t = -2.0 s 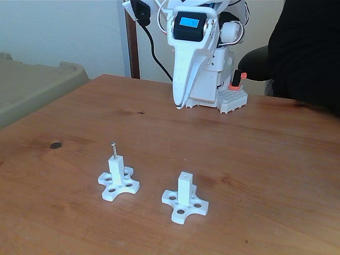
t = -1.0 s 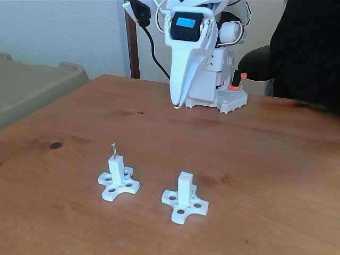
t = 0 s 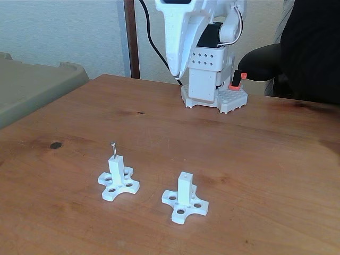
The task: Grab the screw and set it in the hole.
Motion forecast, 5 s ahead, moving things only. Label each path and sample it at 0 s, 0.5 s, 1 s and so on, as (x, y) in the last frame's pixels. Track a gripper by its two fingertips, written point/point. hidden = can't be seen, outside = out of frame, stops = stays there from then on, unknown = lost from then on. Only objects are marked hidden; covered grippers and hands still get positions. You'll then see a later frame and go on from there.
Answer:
gripper: (175, 76)/(175, 76) (161, 82)/(161, 82) (136, 81)/(133, 80) (131, 89)/(120, 91) (128, 111)/(115, 116) (123, 122)/(111, 127) (124, 128)/(110, 135) (122, 135)/(109, 142) (122, 139)/(108, 147) (119, 141)/(105, 149) (120, 145)/(106, 153)

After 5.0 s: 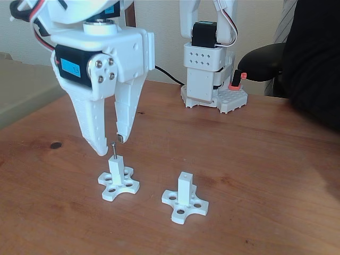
silver screw: (114, 151) (114, 151) (114, 151) (114, 151) (114, 151) (114, 151) (114, 151) (115, 151) (117, 149) (120, 146) (152, 151)
gripper: (120, 145)/(106, 153) (120, 145)/(106, 153) (119, 148)/(106, 156) (118, 149)/(106, 156) (119, 150)/(107, 157) (119, 151)/(110, 157) (117, 152)/(110, 157) (115, 152)/(114, 153) (113, 153)/(112, 154) (122, 145)/(120, 146) (155, 152)/(154, 153)

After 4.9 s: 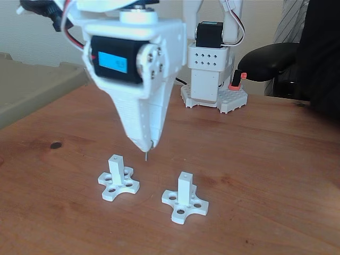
silver screw: (147, 151) (175, 153) (183, 157) (186, 160) (186, 163) (186, 163) (186, 164) (186, 167) stops
gripper: (148, 151)/(147, 151) (178, 151)/(177, 152) (191, 156)/(190, 157) (191, 158)/(190, 159) (190, 161)/(190, 162) (190, 161)/(190, 162) (190, 165)/(190, 166) (190, 169)/(189, 170) (190, 169)/(189, 170) (193, 166)/(192, 167) (192, 171)/(192, 172)

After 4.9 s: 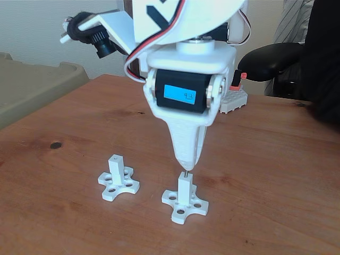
gripper: (192, 169)/(192, 170) (192, 173)/(191, 174) (192, 176)/(190, 181) (194, 167)/(186, 186) (181, 145)/(159, 180) (151, 96)/(126, 99) (160, 89)/(160, 89) (168, 115)/(168, 115) (169, 111)/(169, 111) stops

